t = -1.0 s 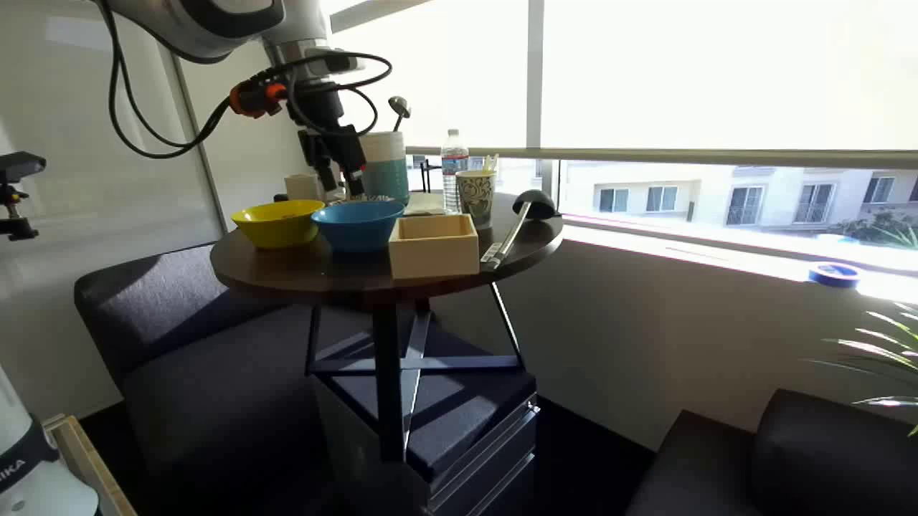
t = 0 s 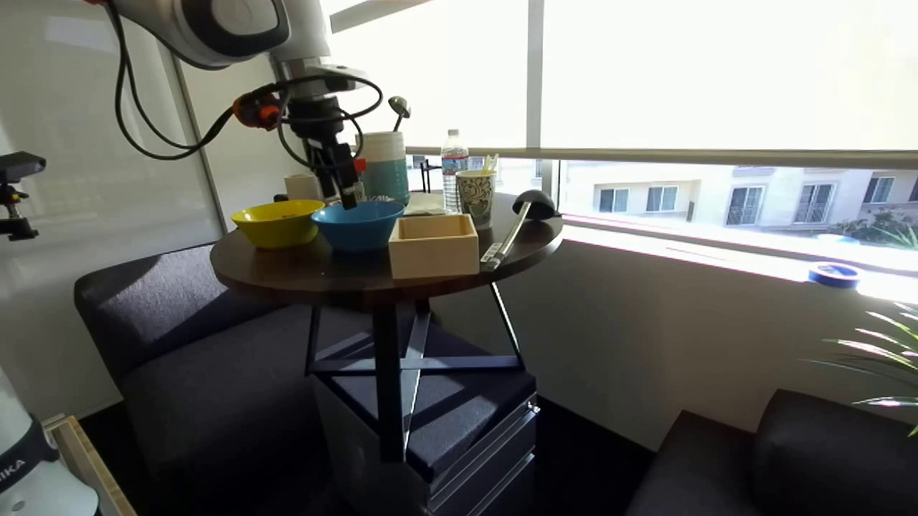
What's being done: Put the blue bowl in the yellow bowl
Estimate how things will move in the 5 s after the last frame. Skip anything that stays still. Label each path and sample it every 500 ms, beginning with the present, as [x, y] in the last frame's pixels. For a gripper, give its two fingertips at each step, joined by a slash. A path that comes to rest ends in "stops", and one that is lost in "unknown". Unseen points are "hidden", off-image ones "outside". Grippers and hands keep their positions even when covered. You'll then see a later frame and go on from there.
blue bowl: [359, 225] [359, 225] [359, 225] [360, 225] [363, 224] [366, 224] [367, 219] [366, 209] [365, 200] [345, 186] [324, 179]
gripper: [350, 207]/[331, 197] [344, 229]/[335, 212] [363, 234]/[357, 214] [372, 240]/[369, 226] [381, 236]/[380, 233] [386, 231]/[385, 230] [388, 227]/[387, 226] [386, 222]/[385, 220] [386, 209]/[384, 207] [371, 191]/[370, 189] [340, 183]/[339, 181]

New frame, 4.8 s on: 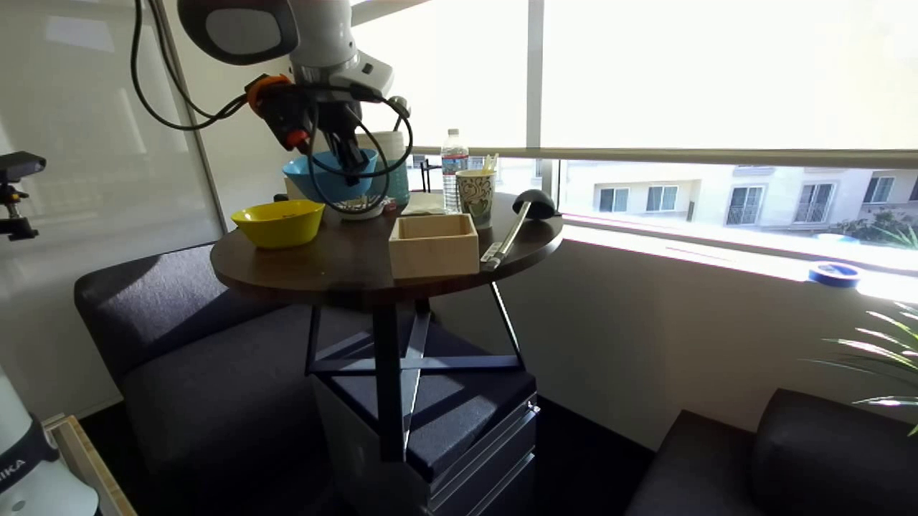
blue bowl: [330, 176] [314, 183] [298, 191] [286, 199] [280, 209] stops
gripper: [353, 185]/[352, 184] [327, 183]/[325, 181] [327, 190]/[326, 189] [316, 192]/[314, 191] [314, 206]/[313, 205] [319, 206]/[316, 205] [320, 205]/[318, 204] [332, 202]/[313, 195] [336, 186]/[298, 175] [318, 173]/[275, 171] [305, 153]/[261, 157]

